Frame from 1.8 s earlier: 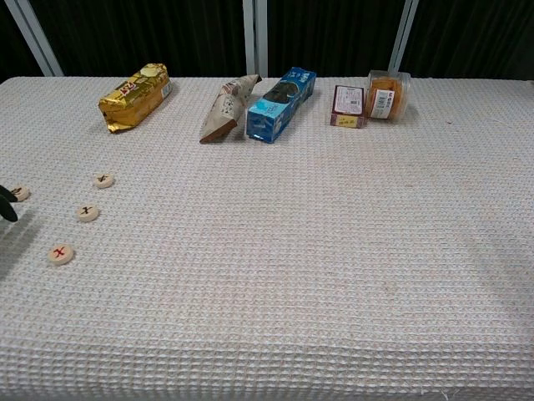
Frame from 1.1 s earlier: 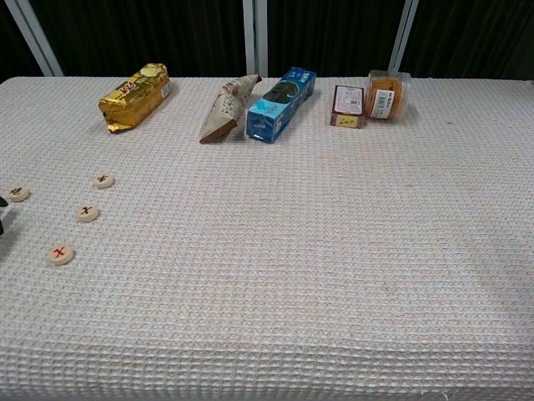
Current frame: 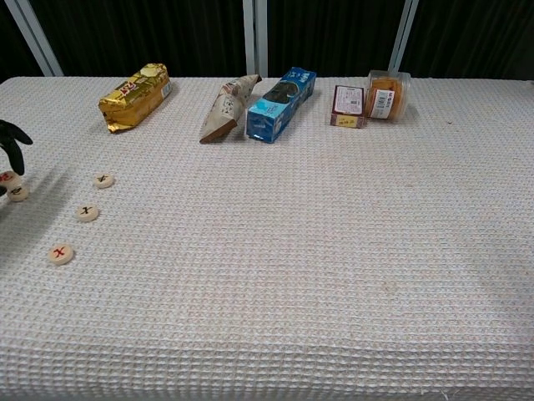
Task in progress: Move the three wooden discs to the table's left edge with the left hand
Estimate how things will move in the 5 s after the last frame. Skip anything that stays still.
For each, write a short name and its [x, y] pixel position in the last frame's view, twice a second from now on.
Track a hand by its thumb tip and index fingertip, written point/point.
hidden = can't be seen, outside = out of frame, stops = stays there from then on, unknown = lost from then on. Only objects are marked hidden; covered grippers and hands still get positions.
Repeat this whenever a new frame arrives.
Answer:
wooden disc with black mark: [103, 180] [103, 180] [103, 180] [103, 180] [103, 180] [103, 180] [100, 180] [45, 177] [6, 177] [8, 183] [7, 184]
left robot hand: [5, 190]/[21, 174] [8, 192]/[21, 178] [11, 197]/[23, 182] [14, 198]/[29, 178] [52, 179]/[72, 150] [97, 187]/[114, 165] [98, 191]/[110, 175] [44, 187]/[55, 171] [7, 187]/[17, 171] [9, 193]/[19, 177] [7, 194]/[17, 178]

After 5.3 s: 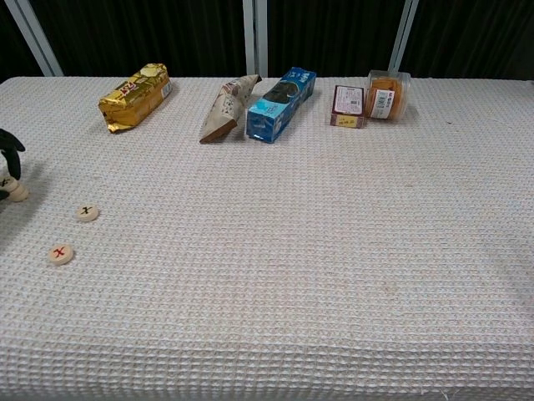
wooden disc with black mark: [88, 213] [88, 213] [88, 213] [88, 213] [78, 199] [44, 177] [2, 174] [2, 177] [5, 177] stops
left robot hand: [8, 194]/[18, 178] [10, 193]/[20, 177] [45, 198]/[58, 180] [79, 211]/[91, 193] [79, 206]/[89, 190] [45, 184]/[53, 169] [4, 181]/[11, 166] [3, 184]/[10, 170] [7, 184]/[15, 170] [10, 188]/[24, 168] [26, 221]/[47, 192]

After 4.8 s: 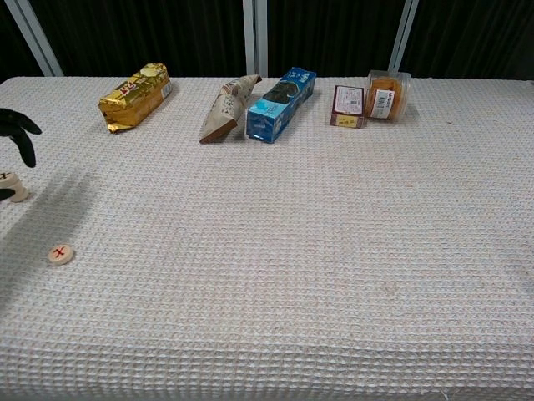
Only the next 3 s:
wooden disc with red X: [61, 254] [61, 254] [61, 254] [51, 226] [18, 173] [2, 166] [6, 171]
left robot hand: [13, 192]/[32, 166] [46, 263]/[69, 231] [51, 264]/[69, 239] [44, 236]/[59, 217] [15, 183]/[23, 165] [0, 174]/[5, 158] [0, 177]/[6, 160]

